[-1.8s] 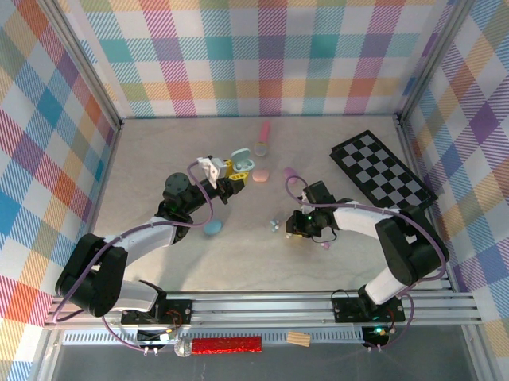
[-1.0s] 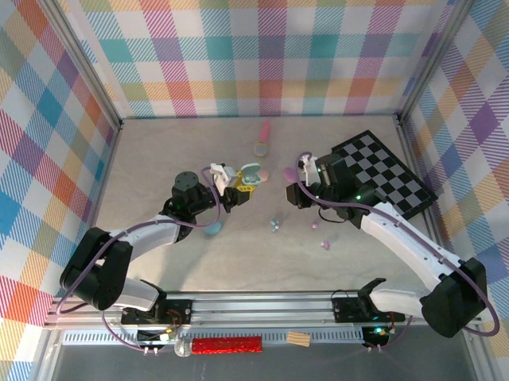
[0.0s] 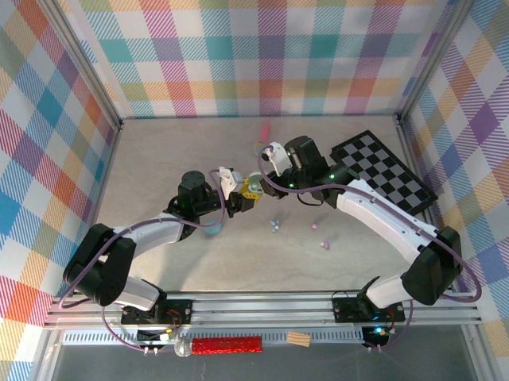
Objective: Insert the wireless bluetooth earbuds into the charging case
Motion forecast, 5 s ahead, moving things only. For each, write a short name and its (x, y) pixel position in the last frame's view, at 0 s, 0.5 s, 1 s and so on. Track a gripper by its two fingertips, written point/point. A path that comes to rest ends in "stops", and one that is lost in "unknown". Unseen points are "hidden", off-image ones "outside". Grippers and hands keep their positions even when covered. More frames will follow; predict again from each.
mint green charging case: (257, 183) (256, 182) (256, 182) (255, 181) (256, 180) (257, 180) (257, 179) (257, 174) (256, 171) (281, 182) (307, 195)
robot's left gripper: (257, 187)/(260, 195) (257, 187)/(260, 195) (257, 186)/(260, 194) (257, 186)/(260, 194) (257, 184)/(260, 192) (257, 183)/(260, 191) (255, 180)/(259, 189) (256, 172)/(260, 180) (257, 169)/(261, 179) (250, 170)/(263, 197) (253, 182)/(265, 208)
robot's right gripper: (261, 183)/(266, 179) (261, 184)/(265, 181) (260, 185)/(265, 181) (260, 184)/(264, 180) (260, 183)/(268, 176) (254, 165)/(267, 159) (260, 174)/(274, 170) (262, 166)/(270, 174) (259, 169)/(260, 172) (292, 177)/(295, 181) (308, 192)/(311, 196)

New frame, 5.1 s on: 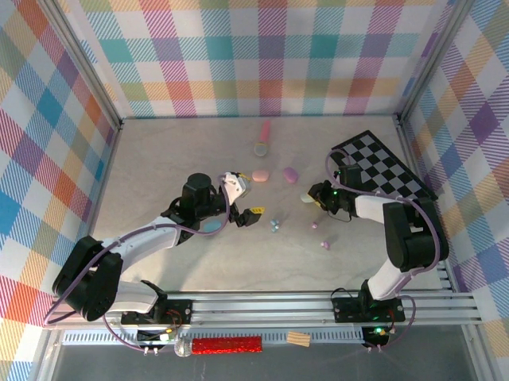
blue charging case: (212, 227) (212, 227) (212, 227) (212, 227) (214, 229) (233, 198) (248, 190) (256, 186) (255, 185) (256, 185) (259, 183)
robot's left gripper: (250, 183)/(264, 208) (232, 181)/(249, 204) (208, 210)/(223, 230) (211, 219)/(222, 233) (214, 223)/(221, 230) (229, 191)/(238, 190) (246, 186)/(248, 178) (253, 187)/(254, 178) (253, 188)/(253, 179) (253, 187)/(254, 179) (253, 188)/(254, 174)
robot's right gripper: (309, 194)/(313, 198) (318, 188)/(332, 200) (311, 190)/(327, 200) (310, 190)/(325, 200) (309, 190)/(324, 199) (277, 189)/(291, 187) (254, 200)/(267, 188) (250, 192)/(260, 183) (251, 189)/(258, 183) stops

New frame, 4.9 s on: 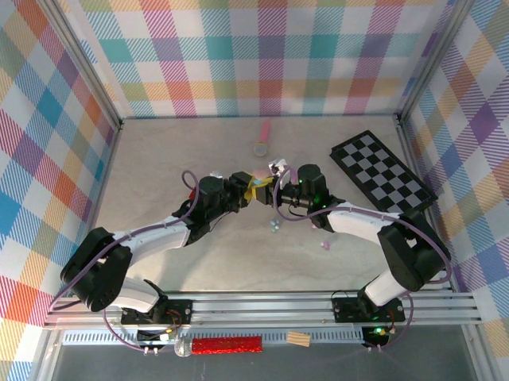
blue charging case: (256, 185) (271, 175) (285, 169) (275, 170) (269, 171) (267, 172) (266, 173) (266, 173) (267, 174) (265, 179) (262, 187)
robot's left gripper: (253, 187)/(254, 178) (239, 170)/(257, 165) (247, 164)/(262, 184) (264, 173)/(269, 194) (268, 171)/(270, 188) (269, 168)/(271, 185) (270, 169)/(272, 188) (271, 170)/(272, 185) (271, 172)/(272, 183) (268, 177)/(270, 188) (263, 187)/(265, 197)
robot's right gripper: (252, 189)/(256, 185) (271, 179)/(275, 178) (287, 170)/(287, 173) (278, 169)/(278, 173) (270, 170)/(270, 175) (269, 172)/(268, 177) (269, 172)/(268, 177) (270, 171)/(268, 176) (271, 167)/(269, 178) (288, 155)/(292, 162) (268, 191)/(279, 170)

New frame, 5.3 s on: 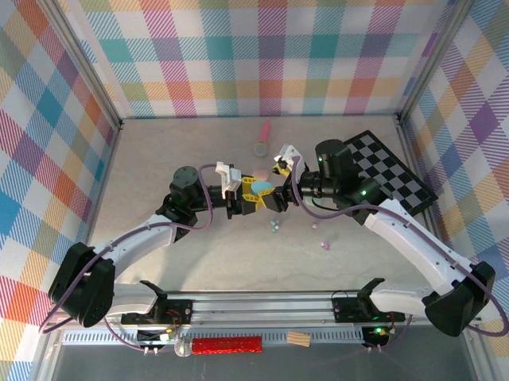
blue charging case: (262, 188) (262, 188) (262, 186) (263, 185) (263, 184) (263, 184) (264, 185) (264, 184) (265, 183) (266, 181) (265, 176)
robot's right gripper: (260, 194)/(272, 172) (261, 194)/(274, 171) (263, 182)/(279, 159) (266, 176)/(283, 154) (263, 186)/(276, 162) (266, 183)/(271, 173) (268, 181)/(268, 180) (268, 179)/(269, 178) (268, 177)/(269, 176) (267, 182)/(273, 169) (292, 190)/(302, 174)

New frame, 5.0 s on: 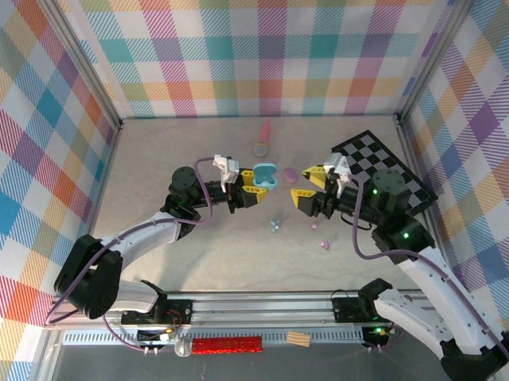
blue charging case: (265, 176) (257, 169) (249, 163) (241, 156) (231, 151) (221, 146) (218, 144) stops
robot's left gripper: (265, 179)/(266, 189) (256, 171)/(258, 179) (251, 166)/(253, 175) (237, 158)/(241, 166) (221, 150)/(226, 157) (221, 151)/(226, 158) (219, 149)/(224, 156) stops
robot's right gripper: (292, 190)/(303, 174) (291, 199)/(304, 198) (267, 215)/(279, 215) (265, 214)/(275, 211) (267, 224)/(275, 219) (274, 220)/(278, 217) (284, 212)/(288, 209) (285, 213)/(294, 206) (283, 213)/(290, 207) (286, 212)/(291, 207) (288, 211)/(292, 207)

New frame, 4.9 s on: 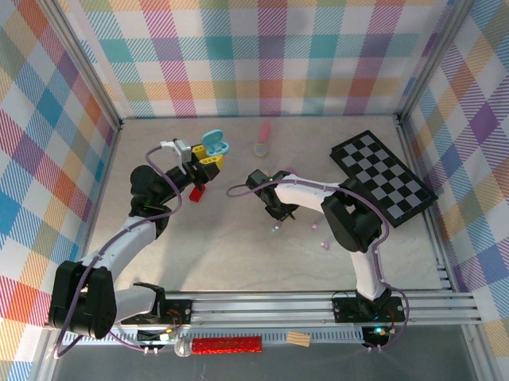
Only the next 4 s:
blue charging case: (215, 143) (216, 144) (217, 144) (237, 153) (255, 161) (266, 167) (269, 168) stops
blue earbud: hidden hidden hidden (295, 185) (287, 178) (279, 172) (270, 173) stops
robot's left gripper: (216, 148)/(221, 155) (216, 148)/(221, 155) (217, 149)/(223, 155) (239, 158)/(244, 166) (255, 165)/(260, 173) (266, 172)/(271, 180) (268, 169)/(274, 178) stops
robot's right gripper: (288, 211)/(292, 207) (289, 210)/(293, 207) (287, 205)/(291, 204) (295, 184)/(298, 185) (289, 174)/(291, 176) (279, 166)/(281, 168) (271, 168)/(274, 170) (269, 168)/(272, 169) (267, 169)/(272, 171)

